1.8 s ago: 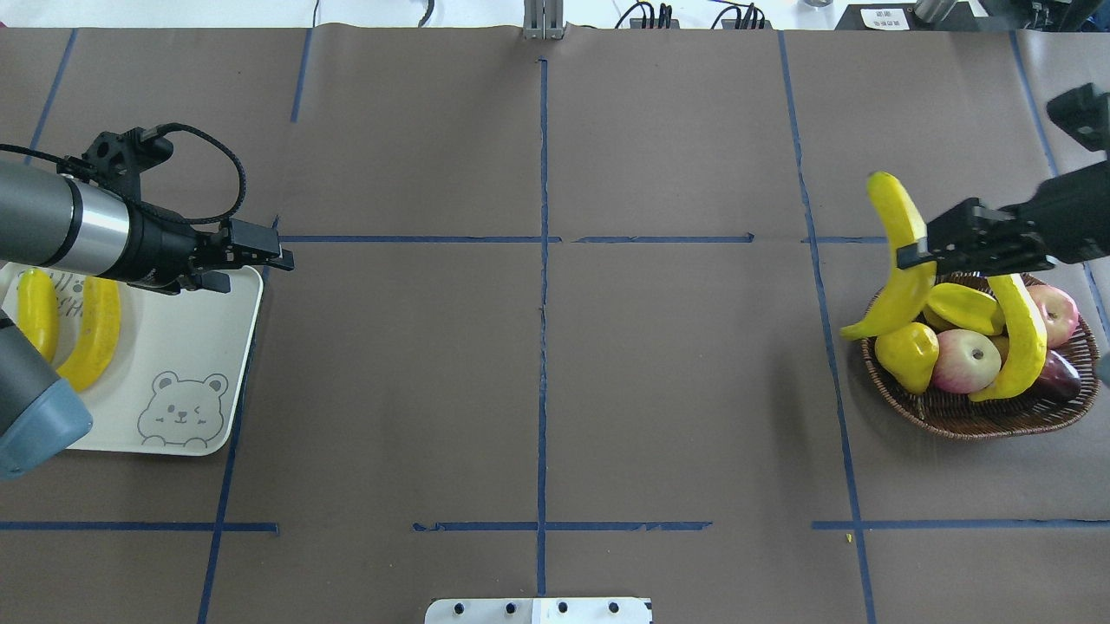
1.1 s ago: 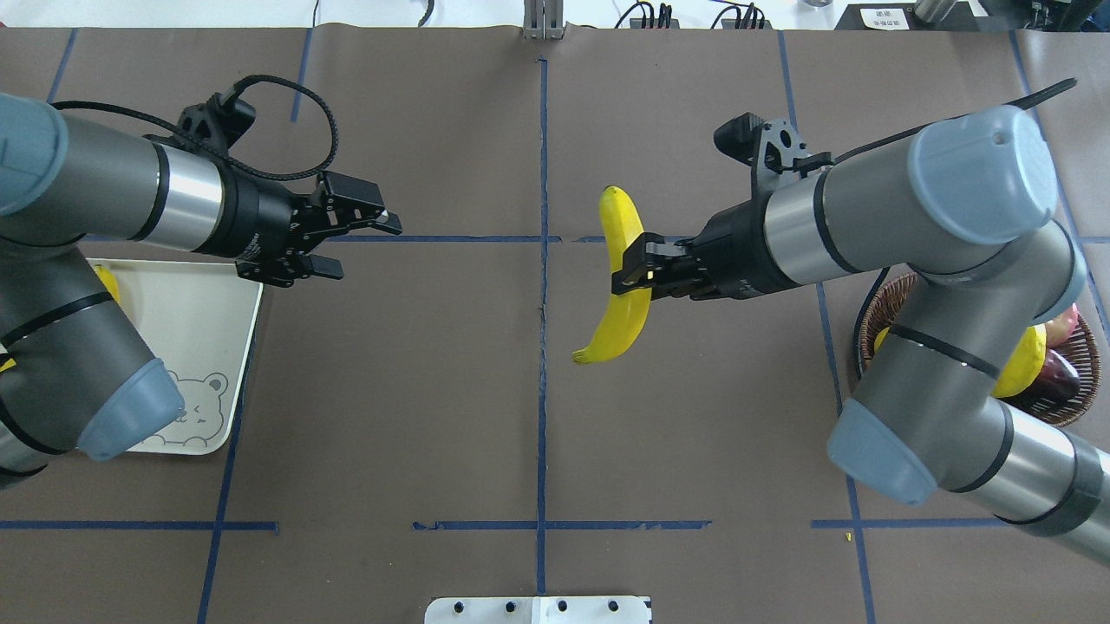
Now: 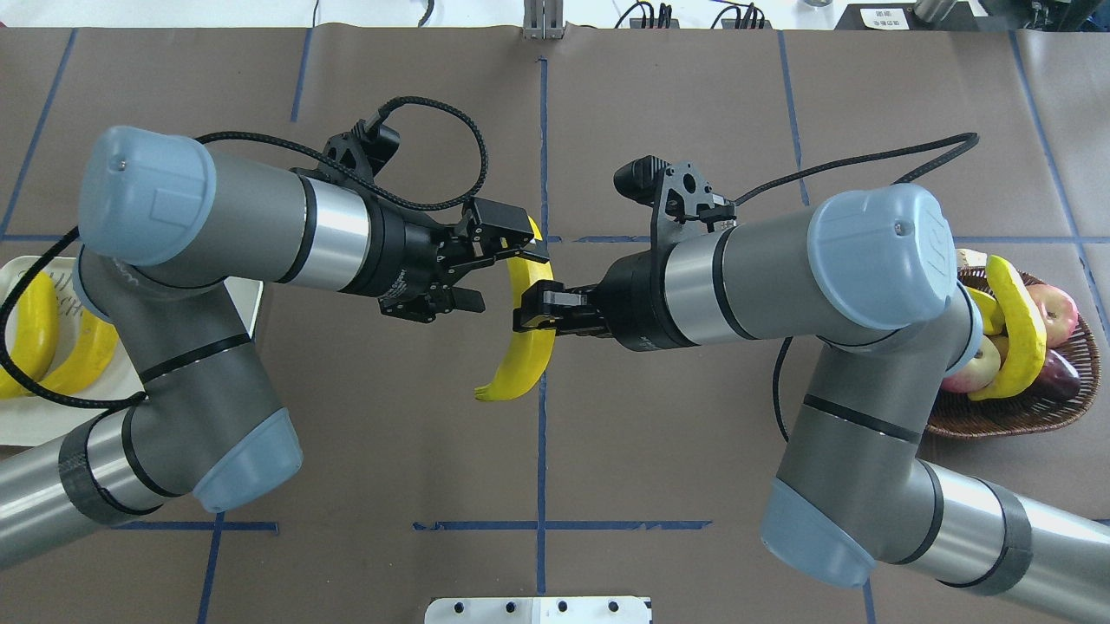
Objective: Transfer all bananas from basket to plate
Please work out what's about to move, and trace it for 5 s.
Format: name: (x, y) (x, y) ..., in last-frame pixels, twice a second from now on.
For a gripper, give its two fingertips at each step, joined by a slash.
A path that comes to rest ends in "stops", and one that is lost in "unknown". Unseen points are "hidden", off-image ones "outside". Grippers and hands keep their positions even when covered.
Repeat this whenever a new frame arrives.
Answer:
smooth yellow banana: (527, 312) (520, 323) (520, 325) (473, 303) (349, 288) (214, 294) (138, 312) (120, 334) stops
robot's left gripper: (483, 299)/(541, 254) (508, 303)/(562, 263) (525, 286)/(545, 272) (499, 263)/(518, 248) (351, 256)/(370, 245) (204, 267)/(224, 260) (143, 288)/(164, 281) (104, 306)/(140, 296) (97, 295)/(163, 277) (135, 274)/(201, 251) (164, 267)/(228, 240)
robot's right gripper: (517, 321)/(544, 325) (508, 323)/(536, 327) (512, 324)/(546, 329) (515, 323)/(587, 334) (582, 311)/(649, 324) (609, 297)/(674, 312) (617, 290)/(683, 306) (640, 274)/(705, 293) (730, 242)/(795, 266) (902, 286)/(967, 292) (1019, 300)/(1072, 307)

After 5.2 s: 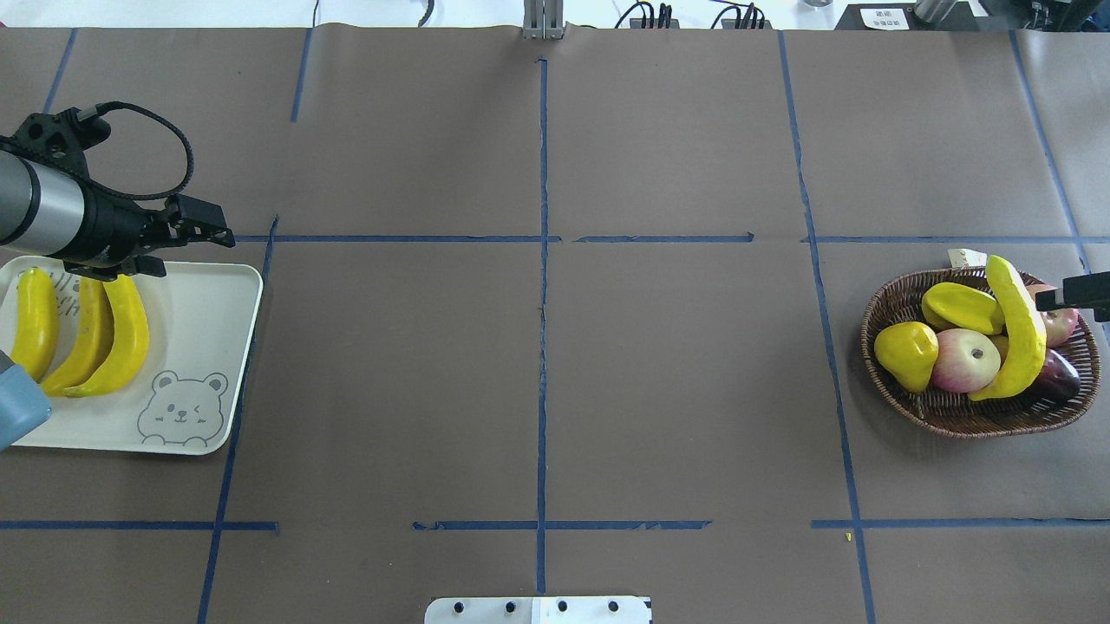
slender yellow banana: (1018, 329) (1018, 329) (1018, 329) (1012, 311) (998, 274) (984, 236) (850, 253) (711, 274) (571, 294) (540, 308) (528, 319)
robot's left gripper: (166, 267)/(230, 240) (168, 269)/(231, 242) (169, 269)/(233, 242) (169, 268)/(233, 241) (170, 267)/(234, 240) (185, 268)/(248, 242) (281, 271)/(340, 237) (385, 270)/(438, 224) (457, 288)/(513, 242) (488, 290)/(546, 245) (504, 307)/(561, 264)
robot's right gripper: (1033, 303)/(1086, 312) (1014, 332)/(1069, 340) (1003, 353)/(1055, 359) (1005, 359)/(1029, 361) (1037, 333)/(1055, 337) (977, 267)/(992, 273) (744, 240)/(764, 249) (598, 300)/(620, 305) (545, 335)/(568, 338) (518, 351)/(543, 354) (512, 354)/(537, 357)

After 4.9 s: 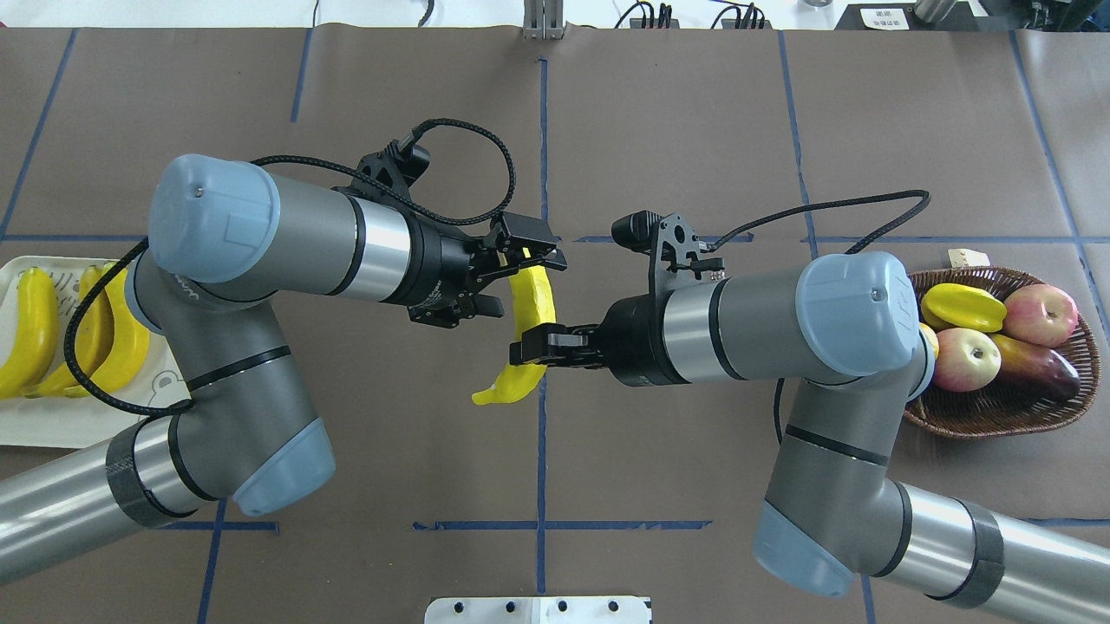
slender yellow banana: (527, 319) (529, 319) (534, 324) (503, 306) (371, 287) (219, 297) (170, 327) (175, 340) stops
robot's left gripper: (502, 305)/(560, 262) (519, 304)/(560, 272) (531, 294)/(552, 278) (510, 270)/(530, 253) (366, 248)/(386, 236) (214, 275)/(236, 267) (171, 305)/(196, 297) (158, 310)/(219, 292) (116, 268)/(183, 257) outside outside
robot's right gripper: (512, 354)/(537, 356) (512, 356)/(536, 358) (505, 357)/(543, 360) (502, 352)/(568, 359) (531, 317)/(601, 329) (570, 279)/(639, 295) (633, 238)/(701, 259) (757, 205)/(825, 215) (936, 184)/(1008, 167) (1102, 177)/outside outside

